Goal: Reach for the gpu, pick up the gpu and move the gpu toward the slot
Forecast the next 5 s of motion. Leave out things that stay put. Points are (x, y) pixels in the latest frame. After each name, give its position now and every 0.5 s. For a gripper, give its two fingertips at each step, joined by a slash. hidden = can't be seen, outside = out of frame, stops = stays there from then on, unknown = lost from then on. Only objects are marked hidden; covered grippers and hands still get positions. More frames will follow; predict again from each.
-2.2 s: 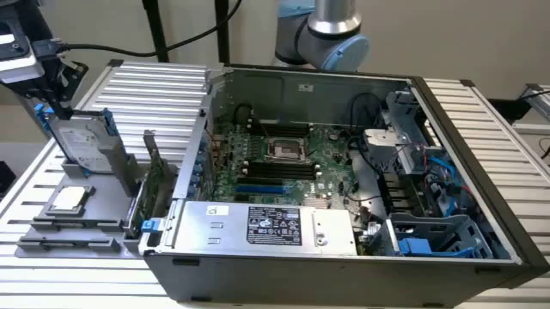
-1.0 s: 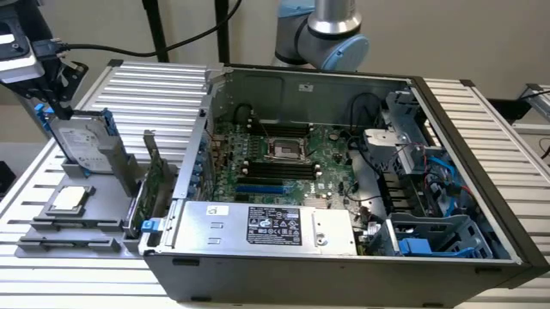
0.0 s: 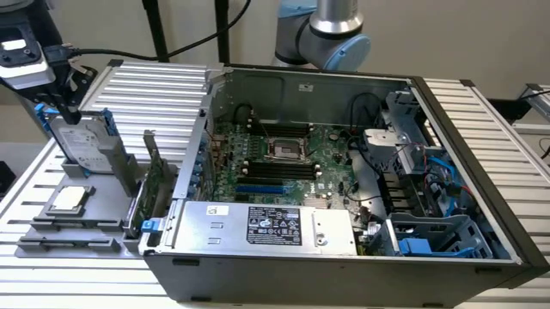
gripper: (75, 123)/(75, 123) (86, 128)/(86, 128) (97, 133)/(97, 133) (107, 138)/(107, 138) (110, 145)/(110, 145) (115, 153)/(114, 153) (123, 159)/(122, 159) (130, 164)/(130, 164) stops

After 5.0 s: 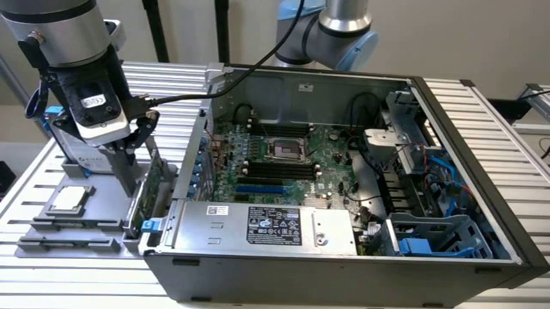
gripper: (131, 164)/(130, 164) (139, 164)/(121, 164) (141, 164)/(119, 164) (142, 168)/(120, 167) (142, 171)/(121, 171) (144, 175)/(122, 175) (145, 179)/(124, 179) (146, 182)/(126, 182) (148, 185)/(127, 185) (149, 189)/(129, 189) (151, 192)/(131, 192)

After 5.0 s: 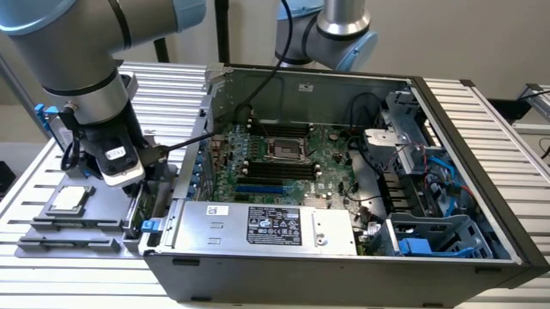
green graphics card: (146, 191) (146, 191) (146, 191) (146, 192) (145, 194) (145, 194) (145, 194) (144, 194) (143, 194) (139, 190) (135, 185)
gripper: (151, 192)/(131, 192) (152, 193)/(133, 193) (152, 193)/(132, 193) (151, 193)/(134, 193) (148, 194)/(136, 194) (147, 194)/(137, 194) (147, 194)/(137, 194) (147, 194)/(137, 193) (146, 191)/(136, 191) (144, 185)/(133, 185) (140, 176)/(129, 176)

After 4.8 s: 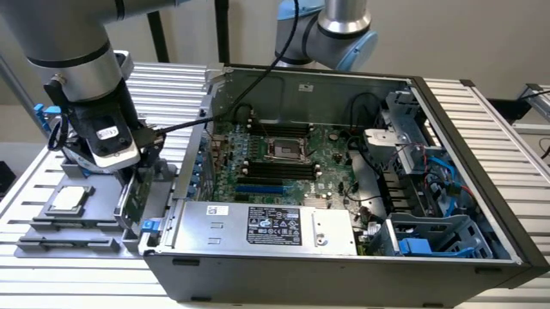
green graphics card: (137, 187) (133, 181) (129, 172) (125, 162) (122, 151) (132, 142) (144, 134) (156, 125) (172, 123) (187, 123) (205, 124)
gripper: (141, 180)/(131, 180) (138, 171)/(127, 171) (134, 161)/(122, 161) (130, 151)/(118, 151) (128, 140)/(116, 140) (134, 128)/(121, 128) (147, 116)/(134, 116) (163, 107)/(149, 107) (181, 103)/(167, 102) (200, 103)/(186, 102) (218, 103)/(204, 103)

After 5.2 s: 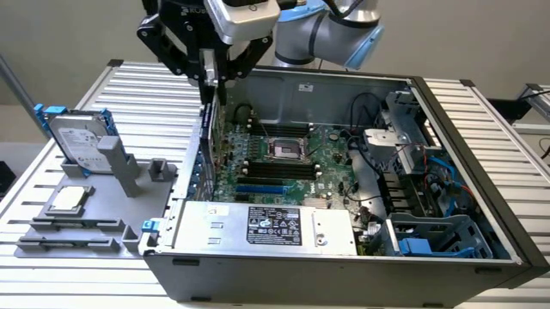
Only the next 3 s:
green graphics card: (211, 124) (231, 126) (250, 127) (264, 128) (278, 128) (293, 129) (307, 130)
gripper: (225, 104)/(212, 103) (243, 105)/(229, 105) (259, 108)/(246, 107) (273, 109)/(261, 108) (286, 110)/(274, 109) (299, 112)/(287, 111) (312, 114)/(300, 113)

